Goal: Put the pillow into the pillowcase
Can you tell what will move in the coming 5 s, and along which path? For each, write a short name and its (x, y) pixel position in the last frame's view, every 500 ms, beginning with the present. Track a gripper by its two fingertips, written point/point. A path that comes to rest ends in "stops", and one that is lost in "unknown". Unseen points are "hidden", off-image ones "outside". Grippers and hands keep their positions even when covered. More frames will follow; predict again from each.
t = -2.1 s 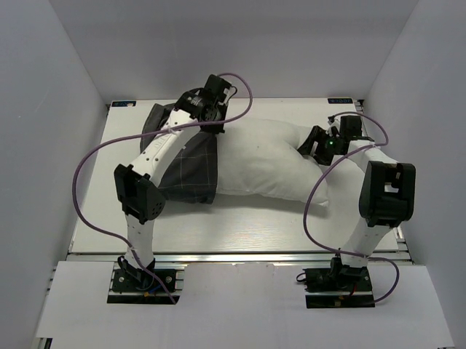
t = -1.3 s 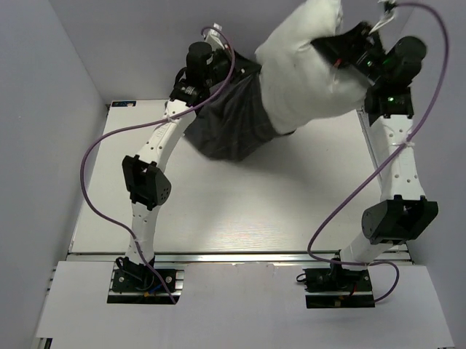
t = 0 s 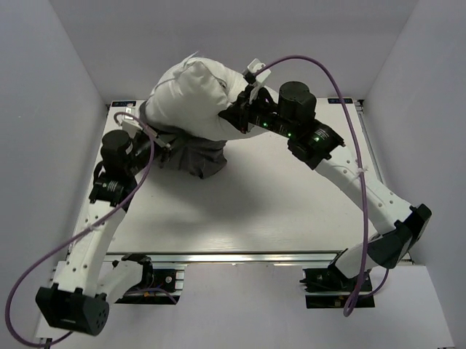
white pillow: (200, 108) (208, 103) (256, 107) (250, 121) (228, 120) (217, 114) (204, 119) (197, 121) (197, 120) (197, 117) (191, 102)
dark grey checked pillowcase: (188, 144) (195, 134) (254, 132) (255, 151) (239, 154) (232, 150) (230, 147) (231, 144) (231, 142) (230, 141) (233, 123)
robot's left gripper: (191, 135)/(191, 135) (199, 137)/(199, 137) (255, 78)/(255, 78) (229, 121)/(229, 121) (196, 130)/(196, 130) (188, 124)/(188, 124) (188, 119)/(188, 119) (186, 118)/(186, 118) (186, 116)/(186, 116) (186, 116)/(186, 116) (180, 95)/(180, 95)
robot's right gripper: (218, 112)/(219, 111) (213, 124)/(214, 124) (241, 79)/(242, 78) (209, 91)/(210, 90) (183, 101)/(186, 98) (168, 97)/(180, 83) (170, 91)/(183, 71) (219, 66)/(238, 52) (253, 126)/(270, 118) (261, 129)/(264, 127) (255, 98)/(255, 98)

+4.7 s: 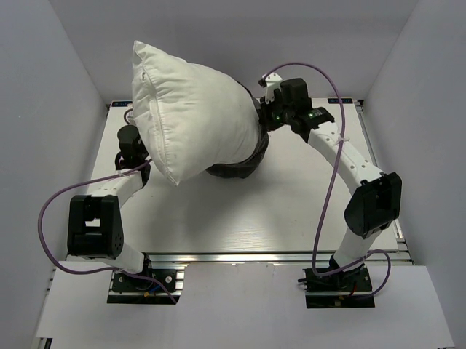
white pillow: (198, 116) (186, 91) (190, 70) (194, 72) (210, 82) (214, 90) (215, 98) (211, 96) (203, 115) (207, 99) (206, 70)
dark grey checked pillowcase: (230, 140) (234, 109) (233, 127) (214, 150) (214, 156) (218, 163) (223, 171) (224, 169) (203, 185) (205, 176) (211, 150)
robot's left gripper: (185, 114)/(185, 114) (179, 84)/(179, 84) (173, 77)/(173, 77) (179, 81)/(179, 81) (186, 78)/(186, 78) (189, 103)/(189, 103) (183, 108)/(183, 108) (189, 112)/(189, 112) (202, 116)/(202, 116) (209, 95)/(209, 95) (208, 65)/(208, 65)
robot's right gripper: (260, 121)/(260, 121) (258, 78)/(258, 78) (247, 83)/(247, 83) (219, 115)/(219, 115) (250, 105)/(250, 105) (240, 117)/(240, 117) (252, 120)/(252, 120) (243, 114)/(243, 114) (201, 126)/(201, 126) (203, 128)/(203, 128) (212, 126)/(212, 126)

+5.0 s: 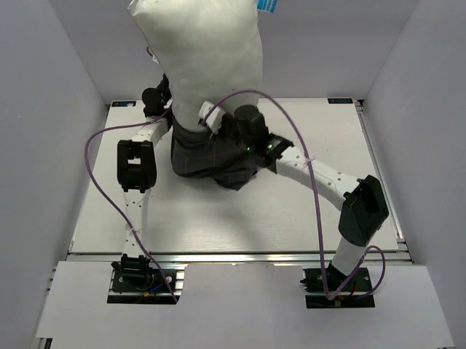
white pillow: (206, 69) (226, 59) (219, 61) (205, 61) (190, 59) (214, 60) (189, 52) (226, 32) (221, 53) (182, 72) (224, 57)
dark grey checked pillowcase: (211, 149) (230, 119) (221, 128) (227, 126) (239, 119) (227, 110) (198, 108) (255, 116) (210, 113) (244, 119) (238, 117)
robot's left gripper: (207, 64)/(207, 64) (202, 51)/(202, 51) (192, 52)/(192, 52) (203, 59)/(203, 59) (199, 55)/(199, 55) (191, 19)/(191, 19) (180, 8)/(180, 8) (184, 12)/(184, 12) (188, 18)/(188, 18) (196, 28)/(196, 28) (200, 22)/(200, 22)
robot's right gripper: (215, 122)/(215, 122) (263, 81)/(263, 81) (260, 107)/(260, 107) (228, 133)/(228, 133) (267, 88)/(267, 88) (249, 62)/(249, 62) (228, 87)/(228, 87) (269, 59)/(269, 59) (255, 59)/(255, 59) (225, 111)/(225, 111) (253, 78)/(253, 78)

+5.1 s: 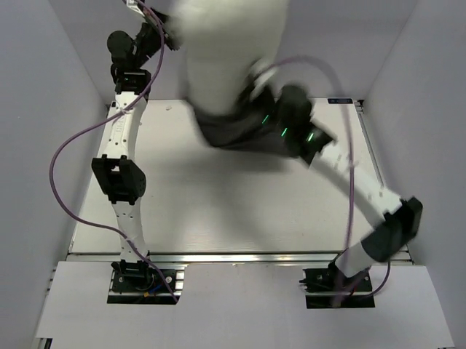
white pillow: (229, 55) (258, 40) (230, 47) (221, 56) (231, 53) (227, 73) (215, 73) (210, 73) (224, 64) (232, 63) (234, 59)
dark grey checked pillowcase: (237, 116) (273, 102) (200, 112) (194, 124) (206, 130) (213, 137) (202, 143) (196, 141) (208, 121) (217, 129) (216, 134)
robot's left gripper: (198, 19)/(198, 19) (195, 22)/(195, 22) (199, 20)/(199, 20) (203, 24)/(203, 24) (204, 24)/(204, 24) (210, 31)/(210, 31) (208, 29)/(208, 29) (203, 23)/(203, 23) (204, 24)/(204, 24) (202, 20)/(202, 20) (208, 22)/(208, 22)
robot's right gripper: (235, 94)/(235, 94) (281, 44)/(281, 44) (244, 67)/(244, 67) (212, 114)/(212, 114) (249, 69)/(249, 69) (192, 136)/(192, 136) (204, 129)/(204, 129) (242, 85)/(242, 85) (209, 118)/(209, 118) (303, 24)/(303, 24) (261, 33)/(261, 33)

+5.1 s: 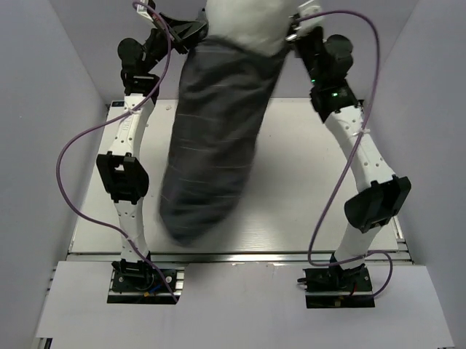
white pillow: (234, 58) (208, 95) (214, 89) (210, 90) (215, 89) (222, 88) (215, 97) (208, 109) (224, 89) (242, 101) (232, 93)
dark grey checked pillowcase: (216, 135) (215, 136) (217, 132) (206, 138) (215, 133) (225, 126) (206, 134) (202, 128) (242, 112) (254, 136) (235, 131)
robot's left gripper: (206, 22)/(206, 22) (211, 26)/(211, 26) (209, 23)/(209, 23) (211, 25)/(211, 25) (211, 19)/(211, 19) (216, 22)/(216, 22) (217, 23)/(217, 23) (219, 27)/(219, 27) (212, 14)/(212, 14) (217, 17)/(217, 17) (213, 14)/(213, 14)
robot's right gripper: (292, 21)/(292, 21) (232, 59)/(232, 59) (196, 121)/(196, 121) (202, 121)/(202, 121) (261, 55)/(261, 55) (299, 29)/(299, 29) (278, 18)/(278, 18) (231, 63)/(231, 63) (189, 121)/(189, 121) (265, 68)/(265, 68) (292, 15)/(292, 15)

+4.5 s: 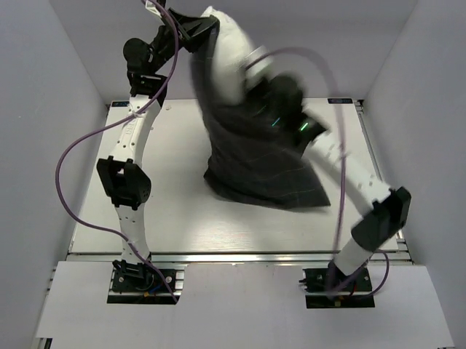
white pillow: (244, 102) (231, 92) (219, 85) (233, 102) (242, 109) (248, 101) (247, 90) (238, 99) (217, 105) (190, 109) (222, 118)
dark grey checked pillowcase: (255, 138) (233, 131) (214, 125) (232, 137) (250, 140) (253, 133) (244, 126) (235, 130) (208, 123) (195, 120) (224, 128)
robot's left gripper: (217, 18)/(217, 18) (213, 14)/(213, 14) outside (204, 1)/(204, 1) (211, 6)/(211, 6) outside (211, 3)/(211, 3) (210, 1)/(210, 1) outside (202, 3)/(202, 3) (206, 8)/(206, 8)
robot's right gripper: (243, 82)/(243, 82) (290, 24)/(290, 24) (273, 11)/(273, 11) (246, 51)/(246, 51) outside (235, 32)/(235, 32) (212, 61)/(212, 61) (289, 18)/(289, 18) outside (159, 88)/(159, 88) (316, 7)/(316, 7)

